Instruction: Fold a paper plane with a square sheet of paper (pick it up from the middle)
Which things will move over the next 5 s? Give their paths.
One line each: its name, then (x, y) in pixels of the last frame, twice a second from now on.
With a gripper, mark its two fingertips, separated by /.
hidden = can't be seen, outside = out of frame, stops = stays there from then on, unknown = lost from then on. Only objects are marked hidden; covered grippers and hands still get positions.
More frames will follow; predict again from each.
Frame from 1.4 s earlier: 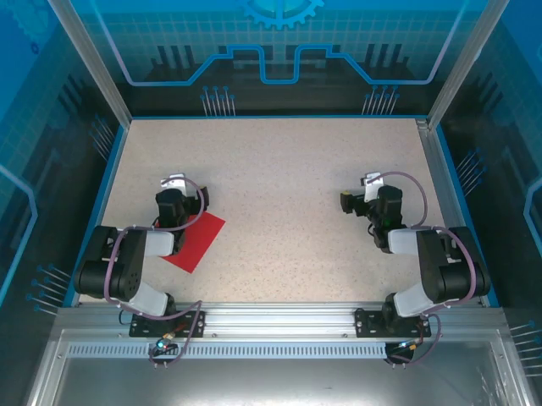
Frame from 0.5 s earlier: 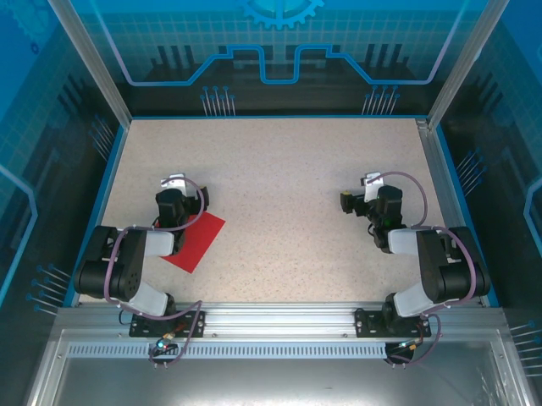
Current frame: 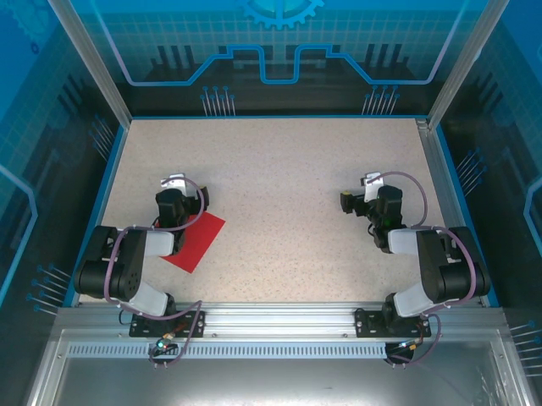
red square paper sheet: (184, 235) (184, 235) (184, 235) (184, 235) (184, 235) (196, 231) (225, 219) (237, 215) (237, 215) (262, 224) (277, 229)
robot's left gripper: (171, 192)/(199, 188) (172, 191)/(200, 188) (167, 184)/(196, 180) (176, 221)/(198, 203) (192, 251)/(213, 232) (202, 256)/(223, 236) (249, 236)/(268, 219) (198, 214)/(216, 194) (183, 227)/(205, 208) (189, 224)/(211, 207) (200, 213)/(217, 190)
robot's right gripper: (346, 193)/(374, 187) (346, 192)/(374, 187) (349, 186)/(377, 181) (341, 175)/(365, 181) (318, 187)/(341, 193) (298, 203)/(322, 207) (299, 209)/(325, 213) (269, 217)/(290, 220) (227, 226)/(248, 227) (266, 236)/(286, 233) (272, 223)/(292, 222)

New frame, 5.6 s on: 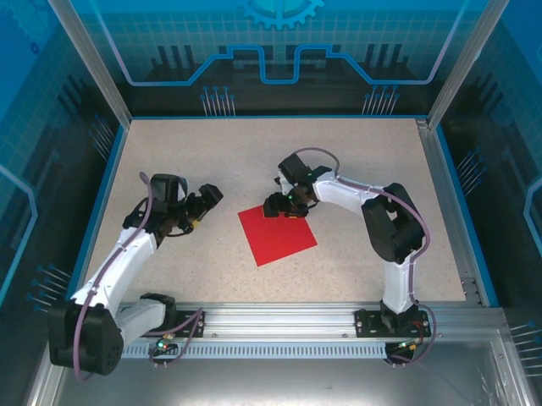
red square paper sheet: (277, 229) (280, 225) (284, 223) (285, 222) (285, 222) (285, 222) (285, 222) (285, 222) (279, 220) (273, 220) (269, 220)
robot's left gripper: (201, 216)/(220, 197) (208, 221)/(227, 204) (210, 214)/(230, 199) (207, 207)/(227, 194) (209, 211)/(230, 197) (212, 205)/(233, 191) (213, 205)/(234, 191) (212, 206)/(234, 192) (212, 207)/(233, 193) (216, 209)/(236, 194) (231, 210)/(249, 194)
robot's right gripper: (268, 216)/(286, 216) (276, 211)/(293, 217) (272, 200)/(300, 204) (271, 207)/(300, 202) (272, 218)/(297, 216) (272, 217)/(297, 216) (274, 221)/(299, 219) (276, 221)/(298, 219) (278, 218)/(287, 217) (267, 204)/(273, 207) (270, 214)/(277, 218)

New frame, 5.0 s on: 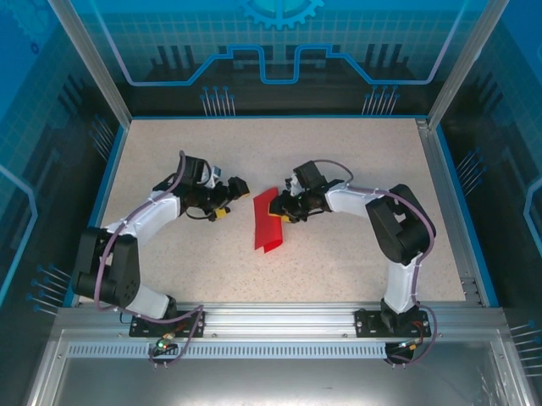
red square paper sheet: (268, 220) (275, 223) (277, 224) (276, 224) (274, 219) (272, 207) (271, 211) (272, 217) (274, 218) stops
robot's left gripper: (230, 210)/(248, 194) (249, 213)/(269, 199) (251, 218)/(270, 205) (253, 221)/(272, 207) (250, 220)/(270, 207) (240, 211)/(260, 196) (243, 211)/(260, 197) (246, 217)/(262, 203) (252, 222)/(266, 210) (258, 224)/(270, 214) (266, 220)/(270, 217)
robot's right gripper: (270, 213)/(276, 217) (280, 219)/(291, 224) (283, 218)/(293, 224) (277, 218)/(287, 222) (277, 211)/(283, 215) (274, 196)/(278, 202) (276, 208)/(282, 215) (271, 209)/(285, 218) (280, 213)/(293, 221) stops

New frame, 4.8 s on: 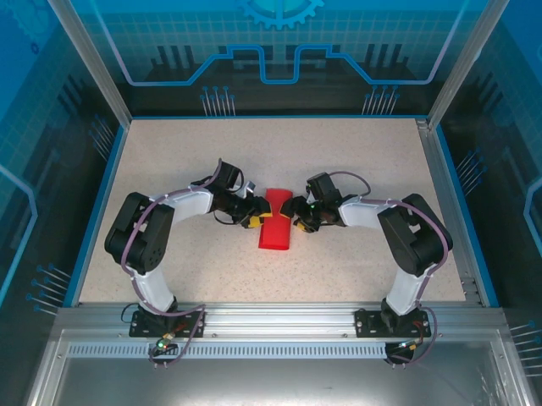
robot's left gripper: (264, 222)/(272, 215) (269, 216)/(269, 216) (269, 214)/(269, 214) (269, 215)/(269, 215) (255, 215)/(266, 208) (245, 213)/(259, 205) stops

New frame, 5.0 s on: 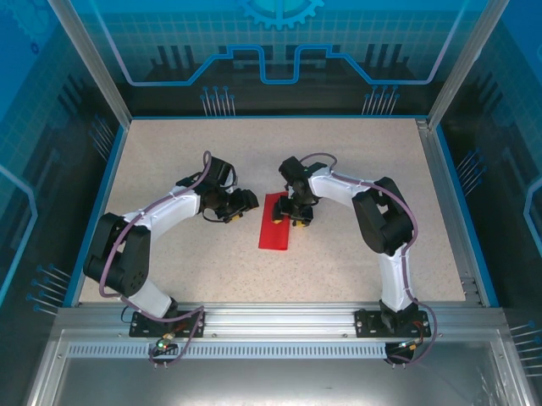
robot's left gripper: (242, 215)/(256, 207) (242, 215)/(256, 208) (248, 213)/(254, 210) (260, 217)/(260, 217) (267, 217)/(267, 217) stops
robot's right gripper: (278, 222)/(295, 225) (278, 222)/(295, 225) (278, 222)/(295, 226) (278, 222)/(295, 226) (278, 222)/(295, 226) (278, 222)/(295, 225) (288, 213)/(297, 215) (281, 216)/(281, 217) (286, 224)/(287, 225) (283, 221)/(283, 221) (286, 232)/(287, 233)

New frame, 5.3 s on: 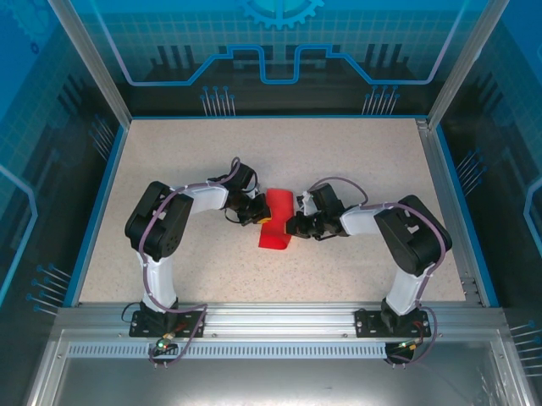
robot's right gripper: (285, 231)/(286, 231) (283, 236)/(284, 236) (281, 232)/(283, 232) (283, 241)/(284, 241) (281, 244)/(282, 244) (283, 245)/(284, 246) (284, 249)/(285, 249) (290, 216)/(291, 217) (289, 219)/(291, 220) (287, 212)/(289, 212) (288, 211)/(290, 212)

